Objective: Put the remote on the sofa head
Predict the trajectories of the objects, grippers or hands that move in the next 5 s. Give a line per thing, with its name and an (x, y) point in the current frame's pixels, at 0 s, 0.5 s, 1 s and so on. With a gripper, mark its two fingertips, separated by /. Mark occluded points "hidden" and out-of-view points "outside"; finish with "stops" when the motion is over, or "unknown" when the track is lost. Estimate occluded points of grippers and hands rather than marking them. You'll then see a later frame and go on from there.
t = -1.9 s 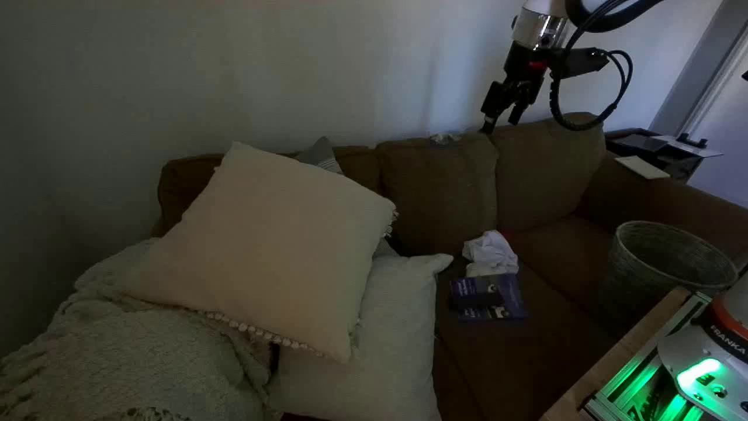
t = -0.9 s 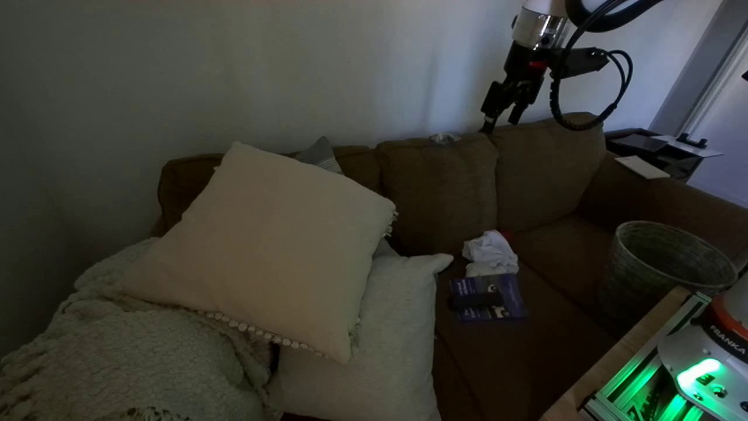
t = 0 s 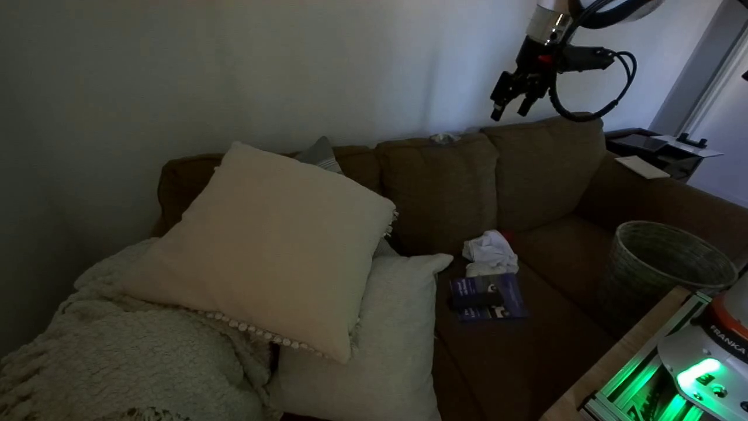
gripper: (521, 115)/(496, 120) (537, 162)/(514, 168) (545, 186)/(523, 194) (544, 185)/(522, 193) (541, 210)/(527, 225) (536, 257)/(537, 279) (509, 263)/(517, 283) (501, 267)/(510, 287) (488, 286)/(498, 308) (478, 290)/(485, 314) (479, 295)/(483, 309)

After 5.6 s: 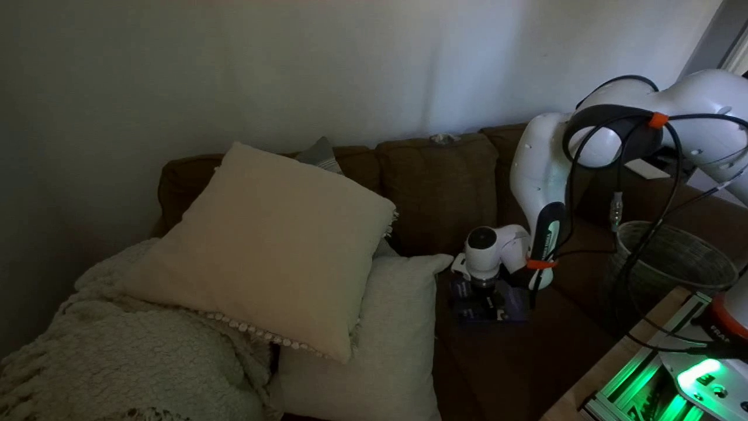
black remote control: (480, 302) (508, 266) (534, 238) (510, 214) (486, 190) (474, 178) (472, 169) (456, 141) (438, 129) (431, 131) (424, 132)
gripper: (479, 297)/(485, 309) (509, 262)/(513, 275) (552, 242)/(552, 255) (522, 249)/(520, 260) (485, 190)/(480, 200) (482, 180)/(477, 190) (480, 175)/(474, 185) (468, 141)/(462, 150) (447, 131)/(441, 140) (440, 133)/(432, 142) (435, 138)/(427, 147)

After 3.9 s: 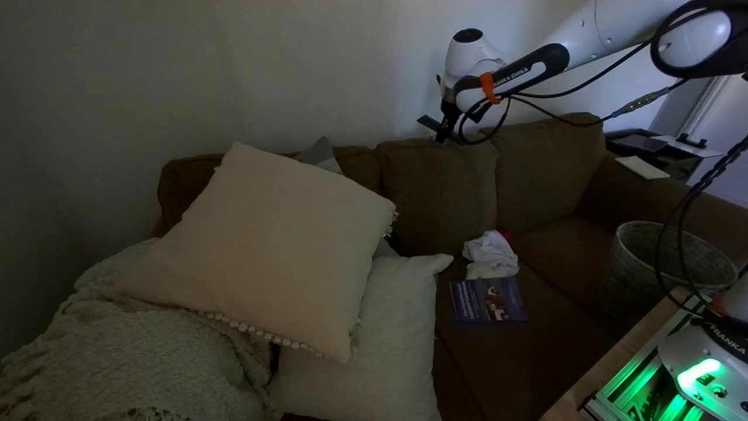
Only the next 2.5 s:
black remote control: (439, 129) (433, 130) (426, 132) (419, 134) (415, 138) (412, 142)
gripper: (450, 131)/(444, 141) (444, 132)/(437, 141) (435, 138)/(426, 147) (430, 137)/(422, 146) (427, 137)/(416, 148) (425, 131)/(409, 145)

